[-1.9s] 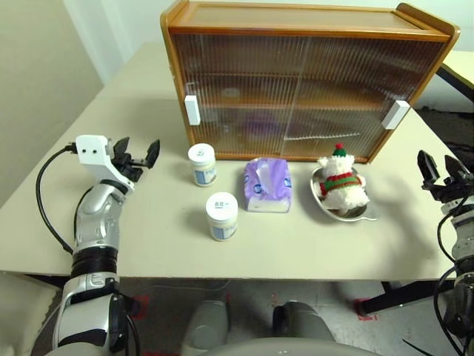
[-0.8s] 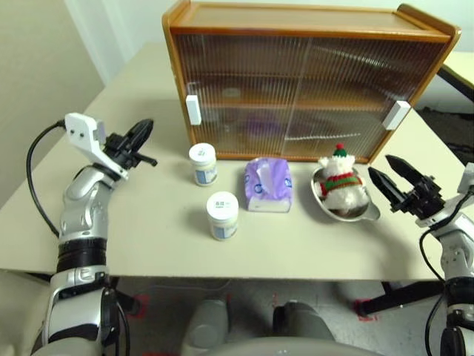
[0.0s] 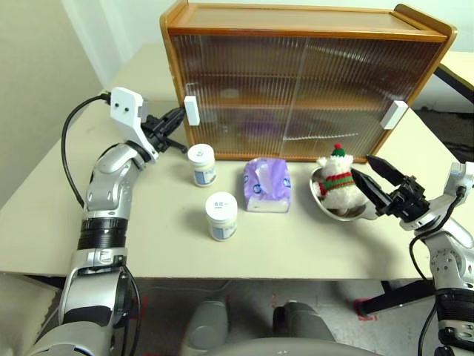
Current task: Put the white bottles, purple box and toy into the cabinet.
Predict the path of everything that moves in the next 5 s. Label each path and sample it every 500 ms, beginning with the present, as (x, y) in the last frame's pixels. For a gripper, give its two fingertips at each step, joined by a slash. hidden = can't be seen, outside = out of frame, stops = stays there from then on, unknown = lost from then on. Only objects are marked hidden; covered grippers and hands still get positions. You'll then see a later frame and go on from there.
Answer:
ribbed glass sliding door: (240, 98) (258, 98) (300, 96) (315, 95) (317, 95) (330, 98) stops
ribbed glass sliding door: (345, 100) (341, 99) (326, 96) (319, 94) (321, 95) (335, 97) stops
white bottle with blue label: (202, 165) (199, 166) hidden (185, 171) (186, 170) (194, 167) (197, 166) (196, 166) (197, 166) (211, 155) (221, 137)
white bottle with blue label: (221, 217) (219, 217) (211, 220) (207, 221) (207, 219) (215, 217) stops
purple tissue pack: (267, 185) (264, 185) (255, 185) (251, 184) (252, 183) (260, 184) stops
white plush toy with green hat: (340, 182) (337, 180) (325, 177) (319, 175) (322, 175) (332, 178) stops
left gripper: (181, 108)/(186, 109) (199, 106)/(204, 108) (239, 111)/(244, 113) (256, 105)/(261, 108) (225, 115)/(236, 125) (171, 148)/(192, 160) (168, 165)/(190, 179) (184, 168)/(205, 183) (191, 166)/(212, 179) (207, 157)/(228, 169) (216, 142)/(237, 151)
right gripper: (351, 169)/(366, 155) (351, 166)/(367, 152) (344, 176)/(357, 157) (329, 184)/(339, 160) (318, 183)/(325, 157) (313, 183)/(319, 158) (310, 187)/(316, 161) (309, 188)/(315, 162) (307, 187)/(313, 161) (305, 190)/(312, 163) (304, 190)/(310, 164)

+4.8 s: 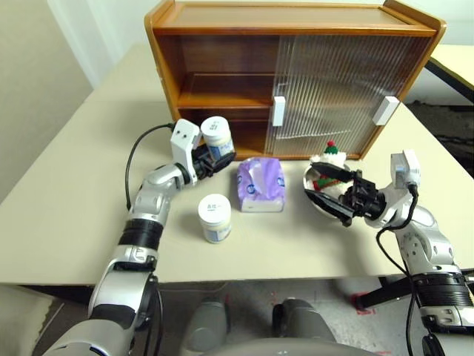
ribbed glass sliding door: (331, 98) (334, 97) (332, 96) (324, 95) (317, 93) (315, 93) (316, 93) (318, 94) (320, 94) (320, 94) (316, 93)
ribbed glass sliding door: (336, 98) (339, 97) (338, 96) (330, 94) (323, 93) (319, 92) (321, 93) (322, 93) (326, 94) (325, 94) (321, 93)
white bottle with blue label: (218, 139) (225, 135) (228, 133) (227, 131) (226, 129) (226, 130) (227, 130) (228, 130) (230, 129) (238, 129) (242, 129)
purple tissue pack: (261, 185) (262, 184) (261, 184) (256, 184) (251, 184) stops
white plush toy with green hat: (332, 179) (334, 179) (333, 178) (327, 176) (321, 174) stops
left gripper: (215, 143)/(236, 153) (218, 139)/(239, 148) (219, 137)/(240, 145) (218, 135)/(238, 143) (216, 134)/(238, 141) (214, 135)/(239, 142) (212, 137)/(234, 143) (210, 137)/(221, 141) (209, 132)/(214, 134) (221, 128)/(226, 131) (205, 135)/(214, 143)
right gripper: (304, 190)/(310, 164) (303, 190)/(309, 164) (303, 189)/(310, 163) (303, 185)/(312, 160) (303, 182)/(313, 158) (298, 181)/(309, 156) (293, 181)/(302, 156) (290, 184)/(298, 159) (290, 186)/(297, 161) stops

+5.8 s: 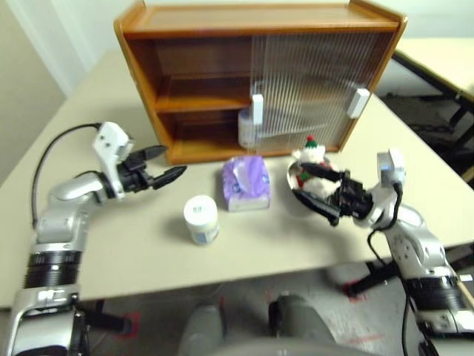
ribbed glass sliding door: (309, 93) (324, 95) (326, 96) (322, 95) (327, 95) (328, 95) (331, 95) (326, 94) (318, 91) (317, 88) (318, 85)
ribbed glass sliding door: (313, 93) (329, 95) (332, 95) (328, 95) (333, 95) (334, 94) (337, 95) (332, 94) (323, 91) (324, 88) (325, 85)
white bottle with blue label: (249, 128) (261, 129) (262, 129) (259, 128) (263, 128) (263, 127) (265, 127) (262, 127) (255, 125) (254, 123) (254, 121)
white bottle with blue label: (202, 220) (211, 218) (212, 219) (209, 216) (213, 172) (221, 134) (216, 130) (220, 127) (221, 127) (218, 125) (213, 124)
purple tissue pack: (246, 182) (256, 183) (257, 184) (254, 184) (257, 184) (258, 183) (259, 183) (257, 183) (251, 182) stops
white plush toy with green hat: (315, 172) (326, 175) (329, 177) (325, 175) (329, 176) (330, 177) (333, 177) (328, 175) (321, 173) stops
left gripper: (167, 148)/(187, 167) (178, 198)/(186, 231) (206, 210)/(212, 243) (218, 213)/(224, 238) (213, 173)/(228, 187) (214, 139)/(235, 146) (208, 134)/(229, 140) (211, 132)/(231, 138) (213, 133)/(233, 139) (210, 131)/(231, 138) (205, 128)/(226, 135)
right gripper: (292, 190)/(300, 164) (290, 187)/(297, 162) (289, 189)/(295, 163) (291, 189)/(296, 164) (290, 190)/(295, 164) (288, 188)/(295, 162) (289, 181)/(298, 156) (295, 175)/(307, 152) (293, 183)/(305, 159) (293, 177)/(307, 154) (293, 177)/(304, 155)

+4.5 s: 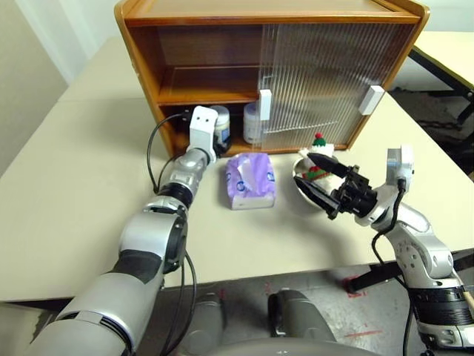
ribbed glass sliding door: (317, 88) (318, 85) (318, 85) (321, 85) (328, 87) (324, 88) (319, 90) stops
ribbed glass sliding door: (324, 88) (325, 85) (325, 85) (328, 85) (334, 87) (329, 88) (325, 90) stops
purple tissue pack: (250, 181) (250, 179) (250, 179) (253, 179) (257, 179) (256, 180) (246, 155) (221, 89) (207, 70) (216, 66) (221, 74)
left gripper: (210, 131)/(231, 138) (205, 128)/(226, 135) (201, 128)/(229, 134) (201, 133)/(229, 138) (210, 156)/(231, 159) (241, 178)/(248, 174) (236, 164)/(240, 157) (213, 106)/(214, 95) (201, 86)/(199, 74) (206, 71)/(209, 54) (193, 68)/(208, 53)
right gripper: (293, 177)/(307, 154) (293, 177)/(304, 155) (289, 177)/(302, 156) (284, 168)/(296, 149) (281, 168)/(292, 148) (281, 172)/(292, 151) (281, 172)/(292, 150) (279, 168)/(289, 144) (277, 160)/(290, 135) (271, 158)/(287, 132) (270, 161)/(286, 133)

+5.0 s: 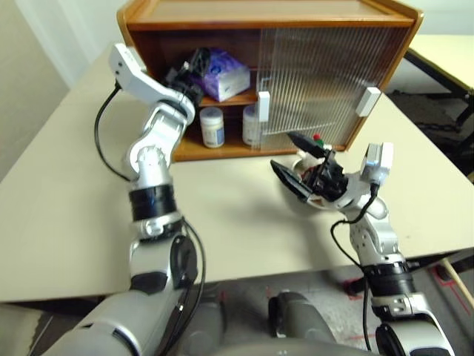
ribbed glass sliding door: (316, 90) (321, 91) (323, 92) (322, 91) (318, 91) (313, 90) (282, 92) (253, 93) (217, 95) (210, 95) (216, 94)
ribbed glass sliding door: (321, 90) (325, 91) (327, 92) (326, 91) (321, 91) (319, 90) (307, 90) (303, 90) (306, 90) (316, 91) (326, 93)
white bottle with blue label: (253, 125) (257, 125) (258, 125) (257, 125) (254, 125) hidden (240, 126) (240, 126) (242, 126) (250, 126) (258, 126)
white bottle with blue label: (212, 127) (216, 127) (218, 127) (217, 127) (214, 127) (212, 128) (203, 129) (201, 130) (203, 129) (210, 128) (217, 128)
purple tissue pack: (221, 74) (225, 74) (230, 73) (232, 73) (229, 73) (226, 73) (216, 76) (213, 77) (214, 77) (222, 75) (229, 73)
white plush toy with green hat: (320, 171) (323, 173) (325, 173) (324, 173) (320, 171) (319, 171) (310, 169) (307, 169) (308, 170) (316, 172) (323, 174)
left gripper: (192, 65)/(205, 48) (206, 85)/(228, 81) (219, 84)/(232, 83) (239, 83)/(245, 85) (269, 108)/(275, 111) (271, 102)/(276, 105) (246, 94)/(250, 96) (219, 95)/(224, 97) (184, 99)/(189, 100) (175, 105)/(181, 107) (185, 127)/(202, 137)
right gripper: (270, 160)/(287, 133) (268, 166)/(284, 138) (268, 169)/(282, 141) (267, 171)/(281, 144) (267, 170)/(281, 142) (268, 172)/(283, 144) (269, 170)/(284, 144) (270, 170)/(284, 144) (267, 171)/(281, 144) (269, 168)/(282, 141) (314, 148)/(325, 128)

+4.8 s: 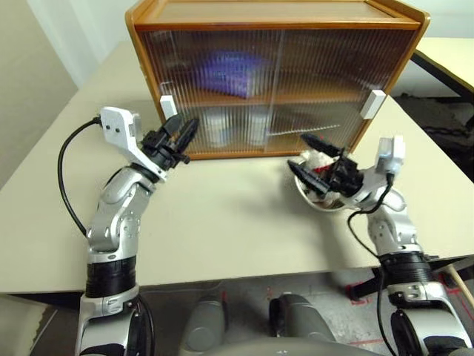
ribbed glass sliding door: (326, 93) (325, 92) (323, 92) (319, 91) (290, 92) (253, 93) (235, 93) stops
white plush toy with green hat: (324, 174) (323, 174) (322, 174) (320, 173) (320, 173) (320, 173) (320, 173) (323, 174) (323, 175) (321, 176) (328, 138)
left gripper: (181, 114)/(199, 119) (193, 153)/(210, 175) (200, 164)/(218, 194) (200, 162)/(220, 191) (200, 162)/(220, 191) (200, 164)/(219, 193) (200, 167)/(220, 196) (200, 169)/(219, 198) (202, 169)/(220, 198) (205, 167)/(223, 197) (207, 166)/(225, 196)
right gripper: (287, 160)/(301, 135) (368, 123)/(375, 114) (392, 107)/(395, 105) (375, 105)/(379, 103) (342, 105)/(346, 103) (305, 111)/(308, 108) (285, 117)/(288, 115) (311, 132)/(321, 125) (318, 161)/(334, 154) (315, 172)/(325, 170) (330, 133)/(336, 132)

